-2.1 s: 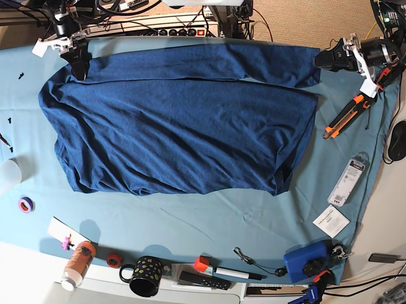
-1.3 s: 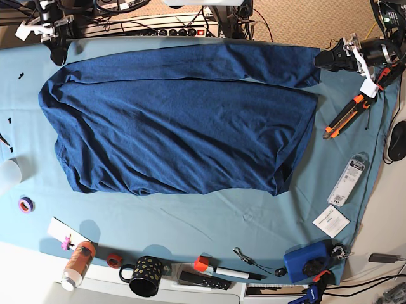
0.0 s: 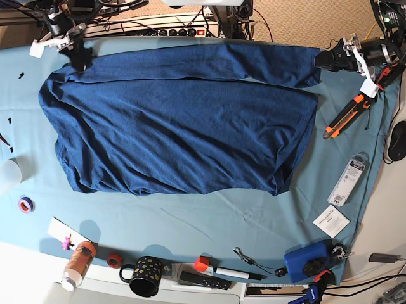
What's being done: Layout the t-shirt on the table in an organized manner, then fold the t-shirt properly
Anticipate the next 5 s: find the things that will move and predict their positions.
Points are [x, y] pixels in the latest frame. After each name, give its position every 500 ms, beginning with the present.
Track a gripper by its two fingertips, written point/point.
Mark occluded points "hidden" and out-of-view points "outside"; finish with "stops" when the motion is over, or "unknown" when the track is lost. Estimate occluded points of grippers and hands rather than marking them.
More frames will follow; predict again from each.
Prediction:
blue t-shirt: [180, 120] [180, 120] [180, 120] [180, 120] [180, 120] [177, 119] [175, 121] [173, 128] [175, 134] stops
robot's left gripper: [327, 71]/[320, 69] [327, 71]/[319, 69] [324, 73]/[316, 70] [306, 67]/[305, 67] [306, 67]/[306, 67] [299, 70]/[298, 69] [292, 81]/[292, 80] [281, 126]/[280, 125] [285, 162]/[284, 161] [296, 164]/[295, 164] [303, 132]/[303, 131]
robot's right gripper: [95, 62]/[95, 60] [99, 60]/[99, 60] [99, 60]/[99, 60] [99, 61]/[99, 60] [93, 54]/[93, 54] [78, 53]/[77, 52] [77, 56]/[77, 56] [65, 88]/[65, 88] [82, 98]/[82, 98] [85, 115]/[85, 115] [89, 107]/[89, 106]

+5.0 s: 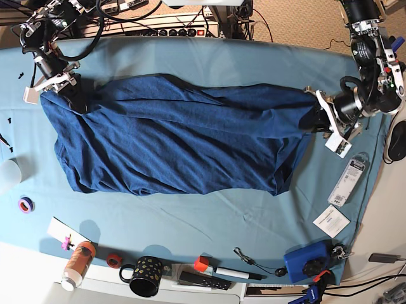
robot's left gripper: [303, 132]/[303, 131] [311, 133]/[310, 133] [320, 134]/[305, 126] [353, 155]/[338, 150] [368, 154]/[353, 149] [367, 153]/[352, 149] [366, 154]/[351, 149] [365, 153]/[350, 148] [345, 121]/[334, 120] [337, 108]/[327, 109] [317, 113]/[306, 114]
robot's right gripper: [89, 107]/[89, 106] [90, 103]/[90, 102] [94, 109]/[88, 107] [47, 98]/[44, 94] [47, 87]/[44, 80] [54, 100]/[50, 92] [61, 98]/[59, 89] [63, 104]/[63, 102] stops

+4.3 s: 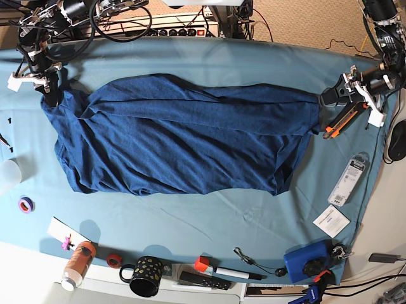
blue t-shirt: [178, 136] [178, 136] [179, 136] [179, 134] [179, 129] [179, 120] [179, 112] [178, 108] [178, 110] [178, 119] [179, 123]
robot's left gripper: [336, 107]/[326, 108] [328, 110]/[317, 111] [312, 108]/[311, 108] [311, 98]/[310, 97] [313, 91]/[312, 91] [334, 91]/[334, 90] [339, 71]/[338, 71] [338, 59]/[337, 59] [338, 82]/[337, 82] [334, 99]/[334, 98] [336, 114]/[335, 113]
robot's right gripper: [65, 103]/[65, 102] [65, 103]/[65, 102] [66, 103]/[65, 102] [58, 96]/[58, 95] [43, 96]/[43, 95] [44, 84]/[44, 84] [37, 77]/[37, 77] [38, 70]/[38, 70] [36, 77]/[36, 76] [32, 100]/[32, 100] [58, 96]/[58, 95]

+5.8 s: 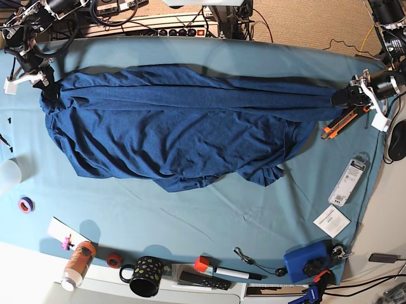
robot's left gripper: [338, 109]/[337, 109] [341, 110]/[334, 108] [341, 110]/[334, 108] [341, 110]/[334, 108] [341, 110]/[334, 108] [341, 111]/[334, 109] [337, 104]/[328, 103] [325, 105]/[317, 104] [299, 113]/[290, 111] [297, 112]/[296, 112] [318, 97]/[317, 97]
robot's right gripper: [60, 95]/[59, 95] [63, 99]/[59, 94] [47, 106]/[43, 101] [49, 107]/[44, 100] [60, 93]/[58, 84] [66, 110]/[62, 101] [66, 104]/[66, 103] [67, 104]/[66, 103] [67, 103]/[67, 102] [69, 99]/[69, 98] [56, 86]/[56, 85]

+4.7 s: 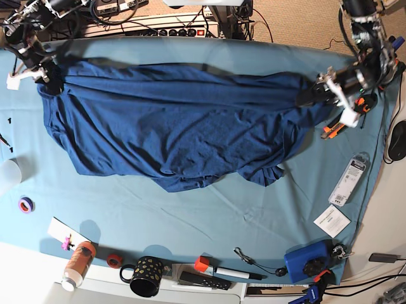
blue t-shirt: [177, 120] [180, 113] [178, 109] [177, 108] [177, 107] [177, 107] [177, 106] [177, 106] [176, 107] [178, 107] [180, 108]
robot's left gripper: [304, 107]/[303, 107] [321, 90]/[320, 90] [322, 78]/[321, 78] [318, 69]/[317, 69] [318, 69]/[318, 69] [320, 72]/[316, 71] [319, 76]/[315, 76] [318, 80]/[314, 79] [318, 82]/[313, 81] [326, 110]/[317, 105] [326, 107]/[317, 103]
robot's right gripper: [63, 90]/[63, 89] [47, 81]/[47, 81] [40, 75]/[39, 74] [39, 75]/[39, 74] [39, 78]/[37, 74] [37, 81]/[35, 77] [25, 90]/[22, 86] [19, 103]/[16, 100] [18, 105]/[16, 101] [18, 105]/[16, 101] [14, 112]/[12, 109]

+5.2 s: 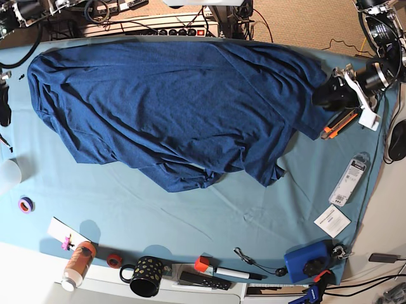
robot's left gripper: [328, 113]/[318, 108] [320, 130]/[309, 124] [287, 179]/[274, 172] [285, 186]/[274, 186] [287, 174]/[277, 173] [275, 168]/[266, 168] [251, 164]/[242, 163] [261, 165]/[252, 164] [261, 176]/[255, 175] [260, 171]/[253, 170] [261, 173]/[254, 172]
robot's right gripper: [12, 122]/[10, 119] [59, 154]/[56, 153] [77, 144]/[72, 142] stops

